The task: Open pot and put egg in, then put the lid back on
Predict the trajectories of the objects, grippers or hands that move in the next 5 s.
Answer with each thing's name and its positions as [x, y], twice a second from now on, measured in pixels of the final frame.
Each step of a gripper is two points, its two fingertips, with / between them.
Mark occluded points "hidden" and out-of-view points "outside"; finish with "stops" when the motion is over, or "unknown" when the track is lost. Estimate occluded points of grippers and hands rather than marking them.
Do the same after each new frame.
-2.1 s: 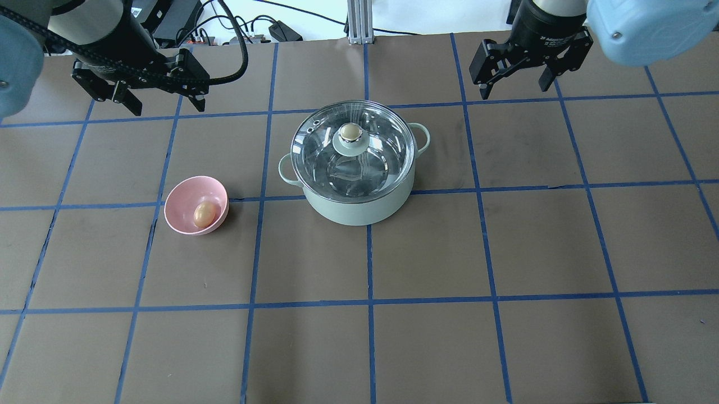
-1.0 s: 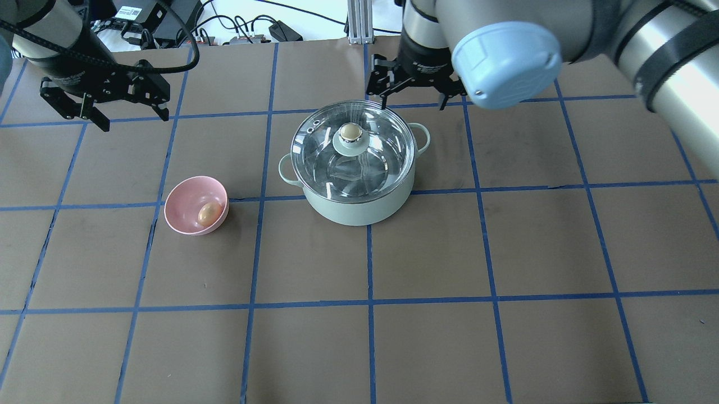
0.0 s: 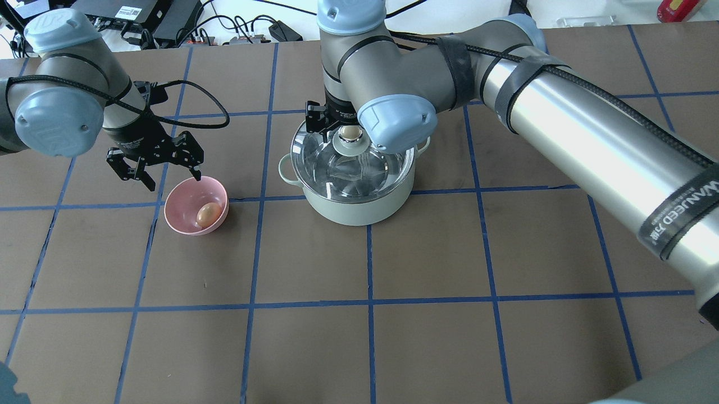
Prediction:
glass pot lid: [353, 150] [351, 150] [353, 145] [400, 118] [441, 110] [482, 103] [514, 97] stops
brown egg: [207, 214] [207, 214] [207, 214] [207, 214] [205, 216] [203, 217] [201, 216] [197, 209] [195, 192] [195, 164] [260, 127]
robot's left gripper: [156, 187]/[198, 178] [170, 193]/[207, 184] [180, 208]/[212, 201] [183, 214]/[214, 207] [188, 218]/[218, 212] [191, 224]/[220, 218] [195, 220]/[216, 215] [195, 217]/[214, 213] [179, 193]/[199, 189] [183, 167]/[206, 162] [250, 131]/[273, 124]
robot's right gripper: [329, 144]/[374, 144] [335, 146]/[368, 146] [340, 140]/[365, 140] [382, 113]/[410, 111] [448, 92]/[476, 90] [497, 86]/[525, 83] [506, 87]/[535, 83] stops

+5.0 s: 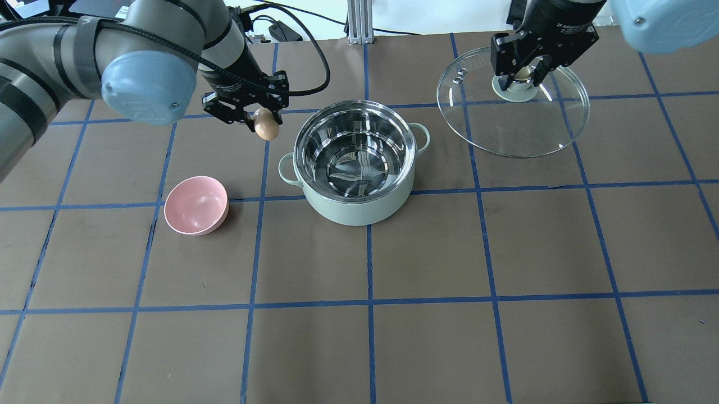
glass pot lid: [513, 102] [512, 104] [511, 105] [508, 106] [505, 107] [502, 108] [502, 109] [495, 110] [447, 119] [387, 132] [352, 143]
brown egg: [265, 125] [319, 119] [340, 134] [345, 143] [349, 152] [354, 161] [359, 158] [365, 156] [365, 157] [362, 159] [356, 161]
robot's left gripper: [255, 129]/[278, 122] [308, 122]/[329, 114] [331, 137]/[351, 129] [347, 145]/[366, 138] [345, 159]/[364, 153] [344, 162]/[364, 155] [336, 157]/[374, 145] [317, 137]/[360, 126] [226, 130]/[277, 124] [172, 132]/[232, 129] [156, 128]/[216, 124]
robot's right gripper: [505, 91]/[533, 88] [504, 93]/[532, 90] [503, 95]/[531, 91] [501, 96]/[528, 93] [496, 96]/[524, 93] [495, 96]/[522, 93] [496, 98]/[523, 95] [490, 99]/[518, 97] [451, 105]/[478, 103] [376, 123]/[403, 122] [340, 138]/[365, 137]

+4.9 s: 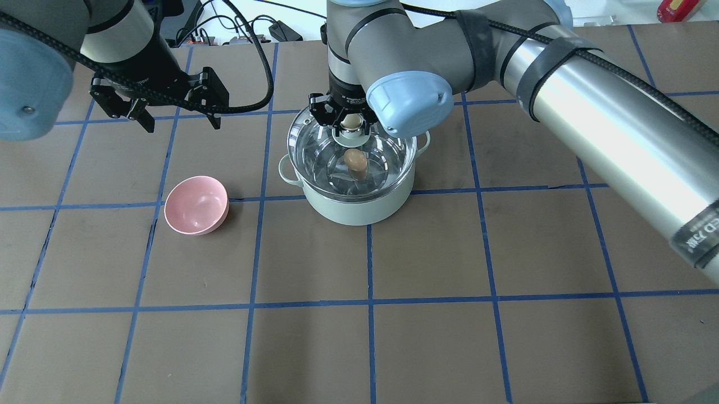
brown egg: [356, 160] [355, 164] [359, 161] [362, 159] [360, 162] [358, 161] [358, 159] [364, 154] [370, 149] [380, 142] [379, 143]
robot's right gripper: [342, 137]/[368, 136] [338, 140]/[363, 139] [339, 143]/[363, 141] [341, 144]/[365, 142] [344, 143]/[368, 141] [343, 144]/[367, 142] [342, 142]/[366, 140] [343, 142]/[367, 140] [336, 137]/[385, 133] [398, 113]/[452, 112] [486, 85]/[544, 86]

